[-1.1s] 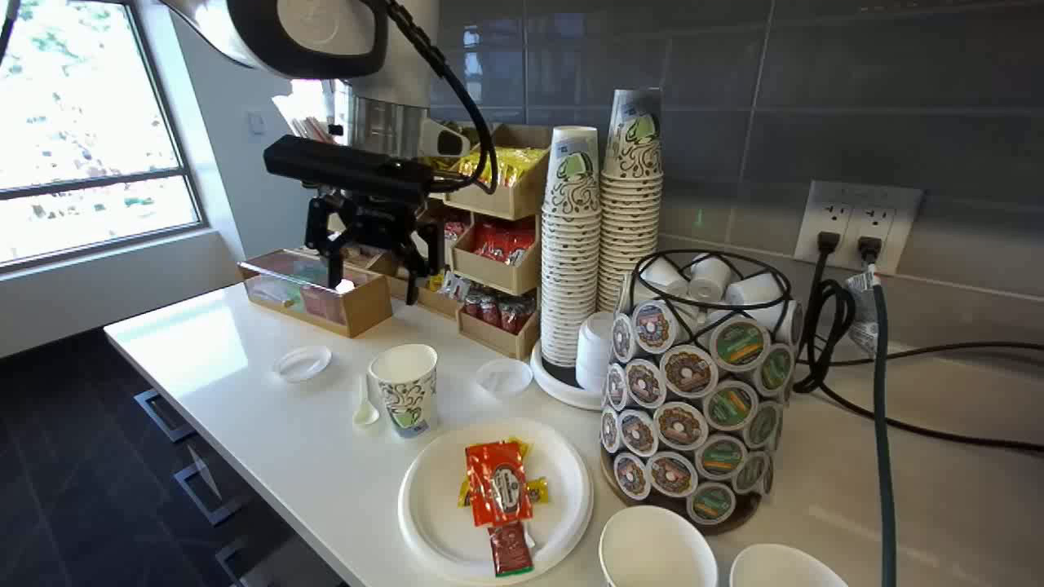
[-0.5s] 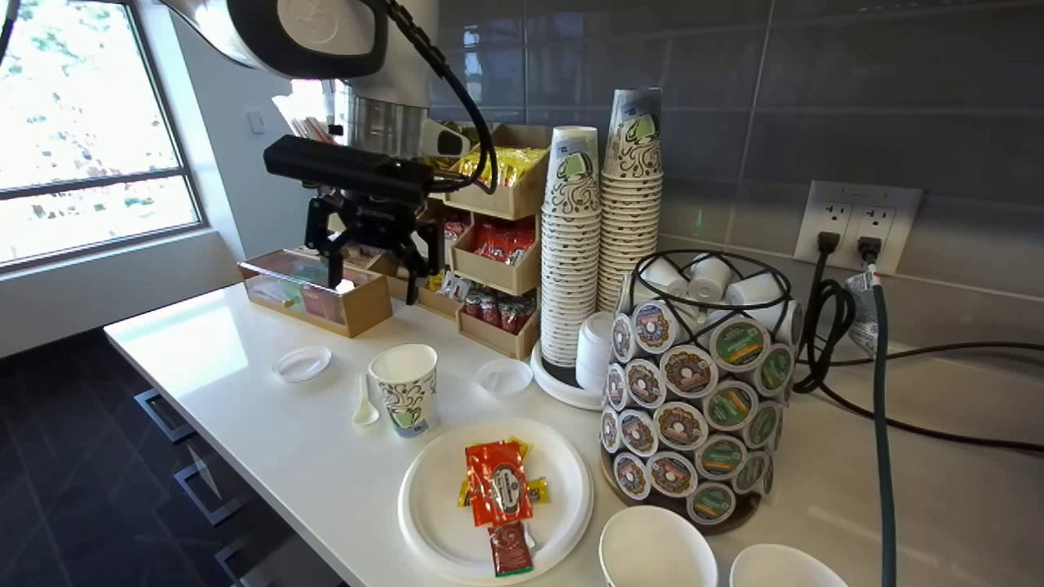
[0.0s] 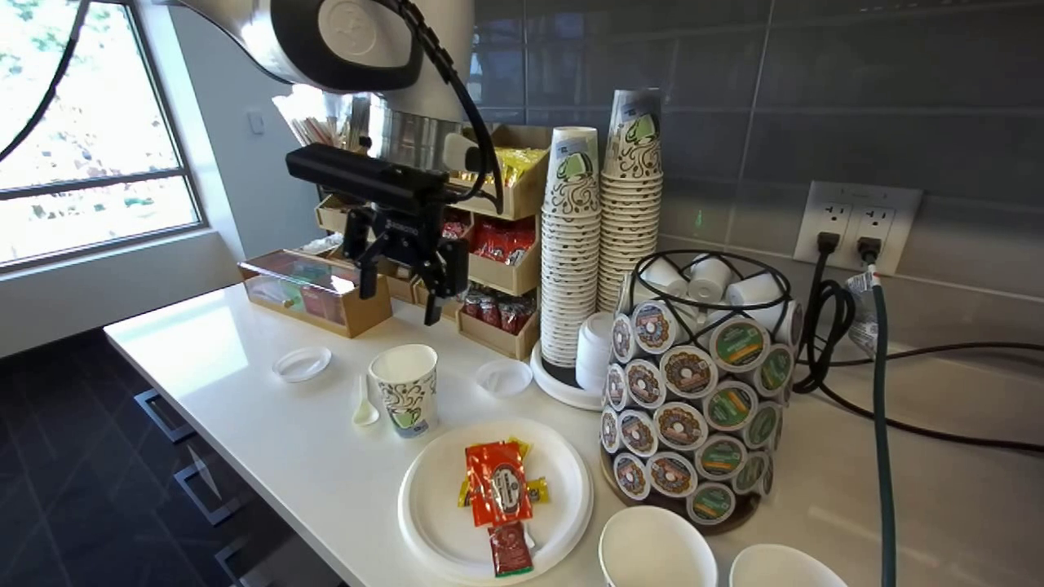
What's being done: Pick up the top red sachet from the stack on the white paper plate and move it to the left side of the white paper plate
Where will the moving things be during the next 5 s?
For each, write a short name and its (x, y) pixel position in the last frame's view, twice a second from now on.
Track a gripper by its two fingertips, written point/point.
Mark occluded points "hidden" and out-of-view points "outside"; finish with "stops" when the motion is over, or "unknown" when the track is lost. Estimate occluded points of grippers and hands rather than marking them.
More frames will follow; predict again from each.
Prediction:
gripper: (431, 324)/(370, 301) (468, 365)/(426, 335) (478, 404)/(457, 372) (466, 436)/(468, 408) (443, 442)/(454, 418) (444, 441)/(456, 417) (503, 461)/(511, 427) (516, 469)/(525, 438) (511, 473)/(519, 449) (514, 466)/(517, 457) (513, 454)/(513, 454)

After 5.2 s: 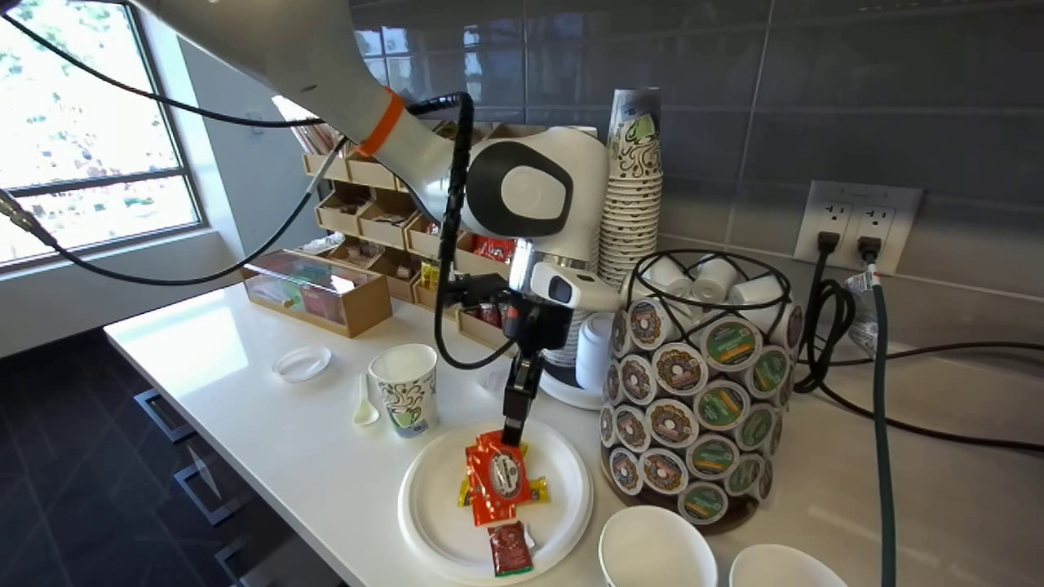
red sachet with oval label: (502, 468) (476, 443) (450, 422) (425, 432) (419, 457) (419, 471) (437, 475) (462, 479) stops
gripper: (511, 446)/(512, 446) (487, 421)/(487, 421) (458, 402)/(458, 402) (432, 415)/(432, 415) (427, 443)/(427, 443) (432, 458)/(433, 457) (439, 455)/(451, 445) (445, 440)/(464, 425) (475, 437)/(489, 417) (503, 425)/(505, 398) (486, 399)/(475, 368)

